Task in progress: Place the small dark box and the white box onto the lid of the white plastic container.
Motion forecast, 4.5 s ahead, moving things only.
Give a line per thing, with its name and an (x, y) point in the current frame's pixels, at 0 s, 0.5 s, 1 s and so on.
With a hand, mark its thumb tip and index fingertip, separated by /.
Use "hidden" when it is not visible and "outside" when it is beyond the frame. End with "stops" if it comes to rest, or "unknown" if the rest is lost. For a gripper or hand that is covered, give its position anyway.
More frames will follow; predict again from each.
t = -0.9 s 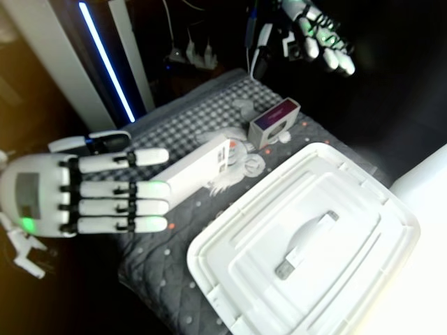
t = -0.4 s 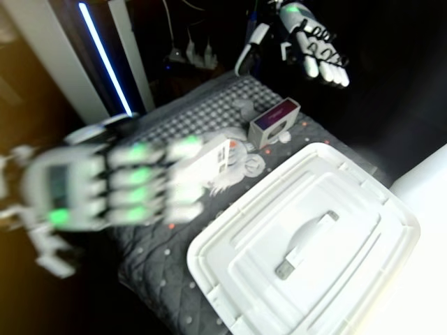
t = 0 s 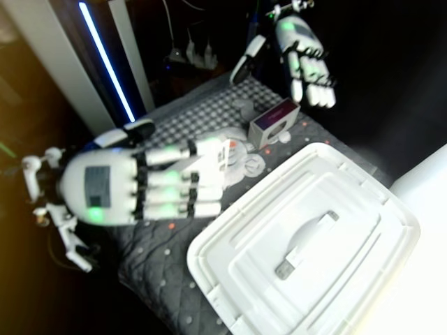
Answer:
small dark box: (275, 124) (275, 124) (270, 120) (267, 118) (278, 115) (298, 139) (331, 157) (345, 200) (362, 207) (376, 214)
white box: (190, 174) (190, 174) (188, 171) (187, 165) (190, 161) (212, 180) (257, 192) (278, 254) (281, 267) (283, 277)
left robot hand: (152, 126)/(223, 146) (159, 135)/(226, 170) (156, 160)/(206, 176) (155, 171)/(192, 175) (156, 165)/(192, 167) (180, 174)/(216, 179) (226, 173)/(281, 173) (230, 195)/(341, 186) (209, 158)/(299, 145) (192, 129)/(265, 112)
right robot hand: (234, 82)/(298, 100) (232, 96)/(291, 125) (244, 105)/(275, 127) (251, 108)/(266, 125) (256, 104)/(277, 117) (279, 125)/(303, 146) (306, 140)/(341, 166) (297, 149)/(364, 185) (273, 121)/(337, 134) (254, 99)/(315, 93)

